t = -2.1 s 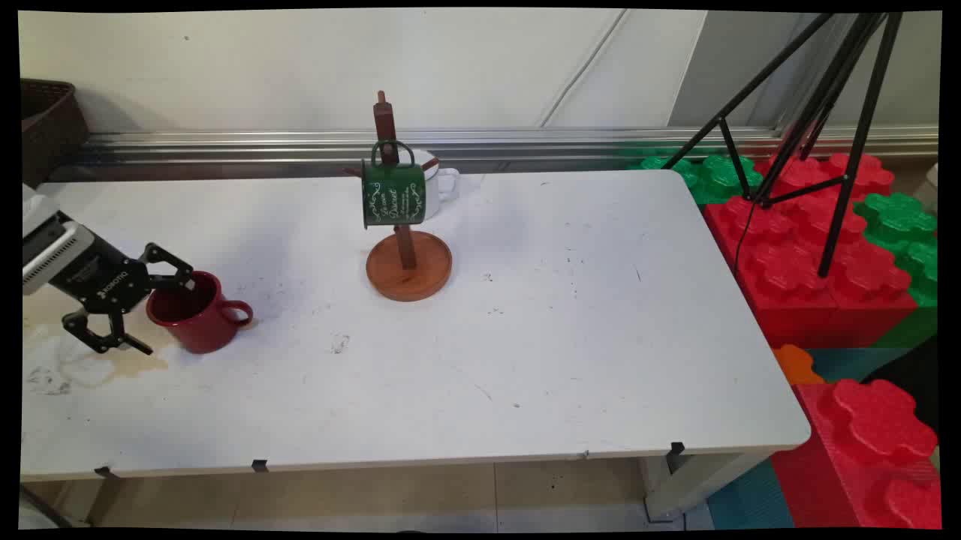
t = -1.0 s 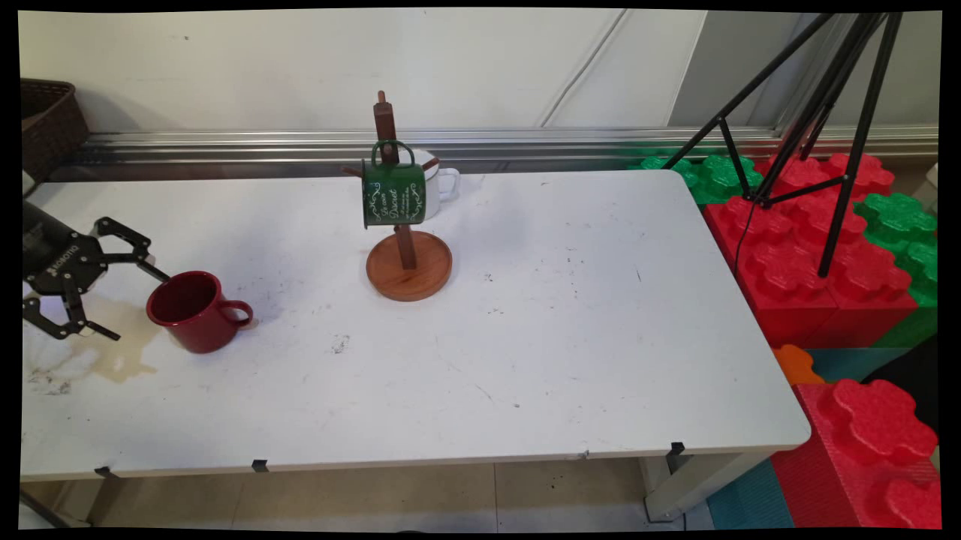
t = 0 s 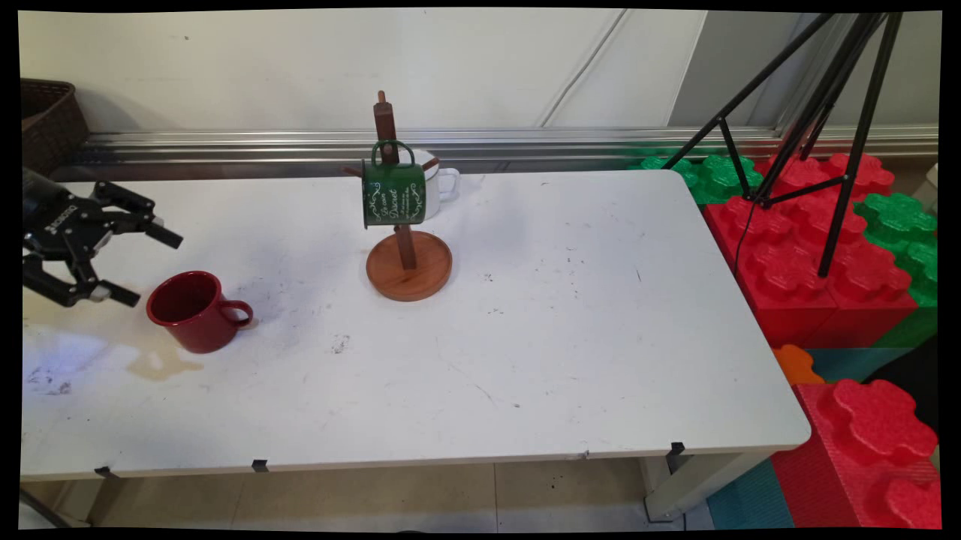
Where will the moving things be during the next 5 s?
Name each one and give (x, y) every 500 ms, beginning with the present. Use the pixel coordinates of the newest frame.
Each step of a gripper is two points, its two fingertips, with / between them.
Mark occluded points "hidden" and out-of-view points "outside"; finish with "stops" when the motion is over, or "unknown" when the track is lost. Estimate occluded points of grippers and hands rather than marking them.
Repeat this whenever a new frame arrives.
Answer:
robot gripper: (180, 243)/(137, 300) (210, 221)/(172, 275) (234, 205)/(202, 259) (258, 195)/(230, 246) (292, 187)/(270, 236) (327, 187)/(312, 233) (357, 184)/(347, 228) (385, 181)/(379, 223) (394, 180)/(391, 220) stops

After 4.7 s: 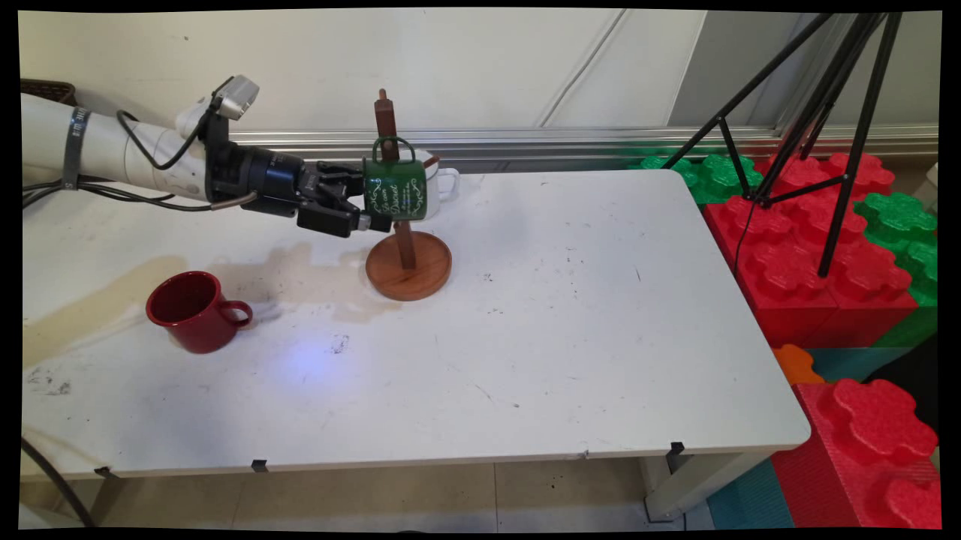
green mug with white lettering: (395, 187) (393, 191) (393, 191) (393, 191) (393, 193) (392, 195) (390, 196) (384, 195) (366, 198) (338, 199) (303, 196)
robot gripper: (393, 185)/(390, 225) (390, 186)/(387, 225) (389, 188)/(385, 227) (387, 191)/(383, 229) (388, 198)/(385, 226) (389, 205)/(387, 222) (387, 210)/(387, 220) (381, 212)/(381, 221) (362, 218)/(360, 227) (331, 220)/(328, 229) (294, 216)/(291, 226)

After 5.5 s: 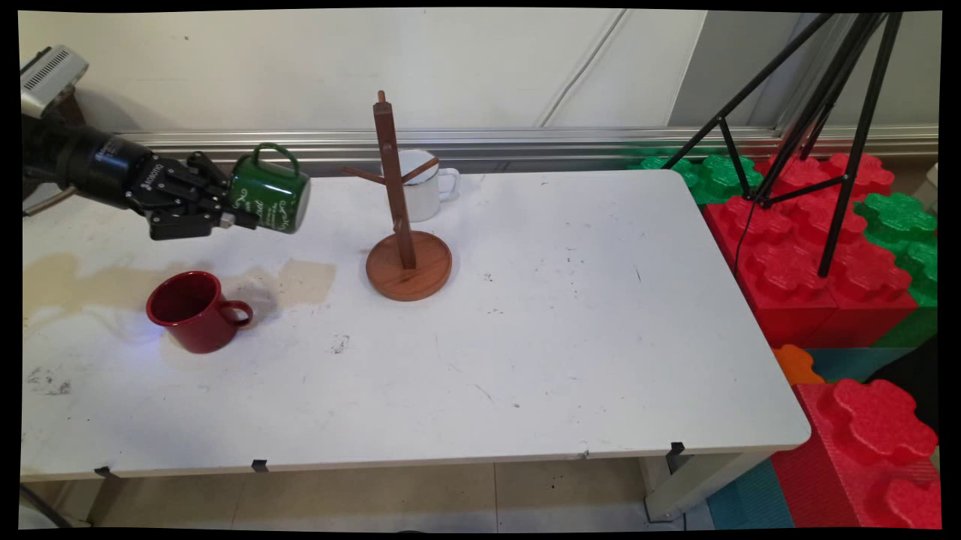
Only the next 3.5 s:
green mug with white lettering: (270, 192) (247, 188) (231, 193) (224, 207) (219, 222) (213, 231) (208, 239) (206, 246)
robot gripper: (260, 213)/(257, 222) (237, 209)/(234, 217) (222, 212)/(218, 219) (214, 227)/(209, 233) (209, 240)/(205, 246) (204, 247)/(199, 254) (200, 252)/(193, 262) (203, 249)/(186, 270)

